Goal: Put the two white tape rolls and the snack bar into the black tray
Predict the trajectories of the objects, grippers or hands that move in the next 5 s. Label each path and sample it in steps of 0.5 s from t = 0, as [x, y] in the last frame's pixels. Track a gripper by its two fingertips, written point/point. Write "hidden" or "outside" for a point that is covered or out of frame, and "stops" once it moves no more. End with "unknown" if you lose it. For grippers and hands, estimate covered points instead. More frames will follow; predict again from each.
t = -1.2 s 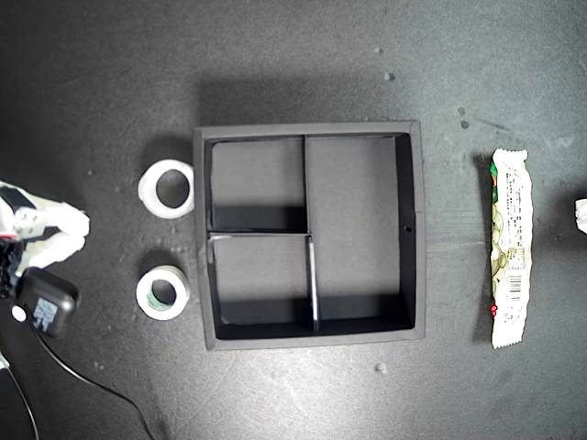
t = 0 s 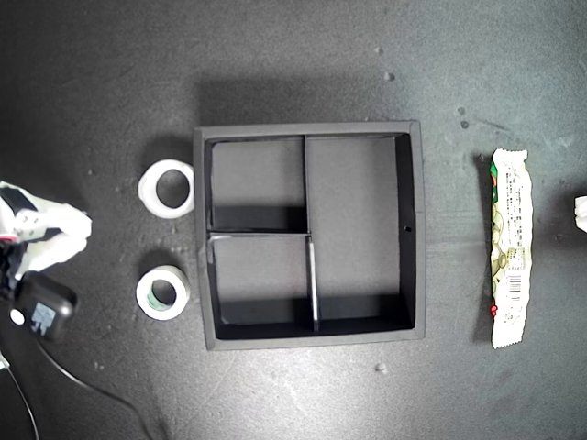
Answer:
translucent white tape roll: [169, 189] [169, 189] [169, 189] [169, 189] [169, 189] [160, 182] [169, 176] [229, 190] hidden hidden hidden
wrapped snack bar: [511, 248] [511, 248] [511, 248] [511, 248] [511, 248] [511, 248] [513, 251] [517, 257] [483, 263] [423, 268] [373, 267]
robot's left gripper: [78, 235]/[78, 235] [109, 253]/[109, 253] [128, 214]/[139, 182] [129, 226]/[144, 198] [140, 226]/[160, 200] [143, 213]/[157, 195] [146, 191]/[148, 188] [199, 209]/[202, 207] [238, 203]/[240, 201] [232, 203]/[234, 200] [212, 205]/[238, 178]
robot's right gripper: [580, 220]/[580, 220] [555, 226]/[555, 226] [565, 239]/[565, 220] [543, 260]/[528, 241] [544, 271]/[529, 255] [546, 282]/[530, 267] [527, 253]/[504, 234] [521, 256]/[511, 248] [517, 310]/[507, 309] [382, 302]/[371, 303] [407, 277]/[368, 276]

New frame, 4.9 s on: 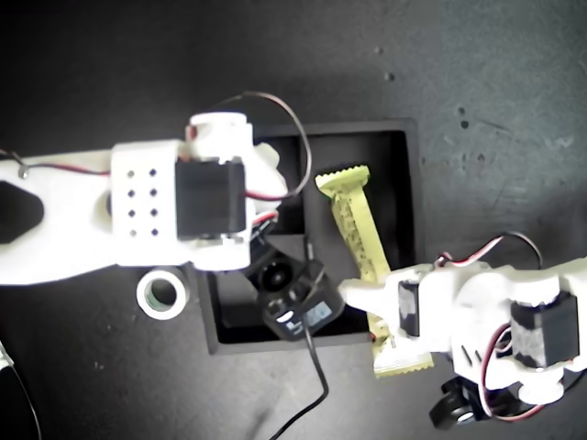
white tape roll with green core: [163, 292] [163, 292] [163, 292] [161, 292] [153, 293] [199, 300] [270, 283] [261, 289] stops
wrapped snack bar: [374, 272] [370, 246] [370, 241] [370, 241] [370, 241] [370, 241] [369, 242] [365, 247] stops
robot's left gripper: [219, 204]/[243, 178] [129, 283]/[153, 255] [144, 338]/[161, 316] [147, 331]/[160, 309] [140, 305]/[141, 303] [195, 323]/[197, 320] [256, 307]/[258, 304] [231, 304]/[257, 270] [73, 243]/[74, 241] [72, 223]/[72, 223] [77, 220]/[77, 219]
robot's right gripper: [392, 284]/[357, 284] [490, 264]/[459, 260] outside outside outside outside [547, 219]/[547, 218] [547, 216]/[547, 216] [570, 213]/[571, 210] [580, 220]/[580, 216] [580, 220]/[580, 216]

